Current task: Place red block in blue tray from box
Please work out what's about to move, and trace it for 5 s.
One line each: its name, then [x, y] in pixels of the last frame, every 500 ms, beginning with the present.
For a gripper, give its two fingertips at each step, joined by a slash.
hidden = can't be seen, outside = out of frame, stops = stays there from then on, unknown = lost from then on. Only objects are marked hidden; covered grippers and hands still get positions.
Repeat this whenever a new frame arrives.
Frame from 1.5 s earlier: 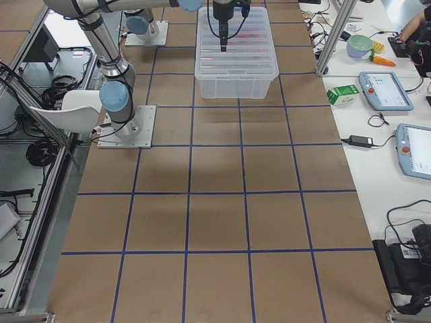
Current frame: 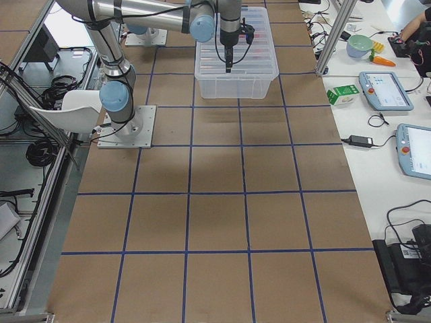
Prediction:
clear plastic box lid: [236, 41] [236, 41] [236, 41] [236, 45] [236, 53] [236, 60] [236, 67] [236, 69] [236, 71] stops
robot's left gripper: outside outside outside outside outside outside outside outside/[225, 5] [233, 9]/[225, 15] [236, 17]/[226, 22] [234, 26]/[225, 31]
robot's right gripper: [227, 58]/[228, 71] [231, 68]/[232, 81] [235, 73]/[236, 85] [237, 80]/[239, 93] [238, 92]/[240, 105] [238, 100]/[240, 114] [237, 108]/[241, 123] [236, 113]/[240, 128] [236, 114]/[240, 130] [236, 115]/[240, 130] [234, 106]/[238, 121]

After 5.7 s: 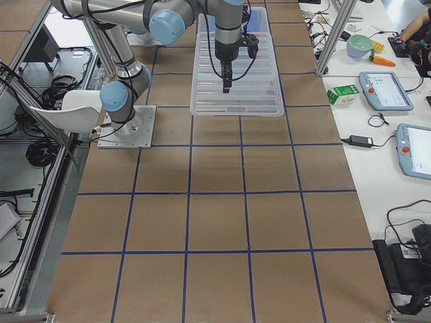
robot's left gripper: [233, 32]/[224, 37] [233, 36]/[224, 41] [234, 38]/[224, 42] [234, 39]/[225, 43] [233, 40]/[229, 42] [239, 33]/[235, 35] [242, 20]/[238, 23] [244, 2]/[242, 5] outside outside [238, 9]/[238, 11]
robot's right gripper: [225, 77]/[227, 93] [232, 53]/[231, 67] [231, 45]/[230, 58] [231, 45]/[230, 58] [230, 45]/[229, 58] [230, 46]/[230, 59] [230, 47]/[230, 59] [230, 47]/[229, 60] [229, 51]/[230, 63] [229, 68]/[231, 82] [227, 107]/[228, 126]

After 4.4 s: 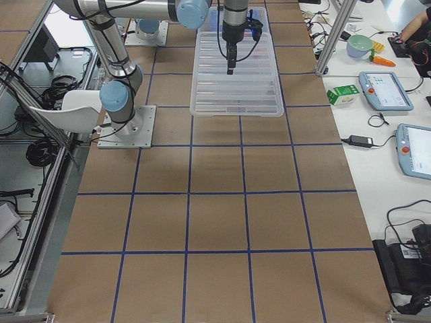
clear plastic box lid: [236, 73] [236, 73] [236, 73] [236, 73] [236, 64] [236, 55] [236, 46] [236, 43] stops
robot's left gripper: outside [238, 7]/[238, 9] [236, 15]/[237, 17] [235, 18]/[235, 21] [235, 19]/[235, 21] [236, 12]/[237, 19] outside/[238, 3] outside outside outside outside
robot's right gripper: [229, 63]/[230, 77] [227, 102]/[229, 120] [226, 122]/[227, 140] [227, 121]/[228, 139] [231, 111]/[232, 128] [235, 101]/[236, 116] [238, 86]/[238, 100] [238, 80]/[239, 94] [243, 72]/[244, 86] [233, 51]/[234, 66] [230, 38]/[230, 53]

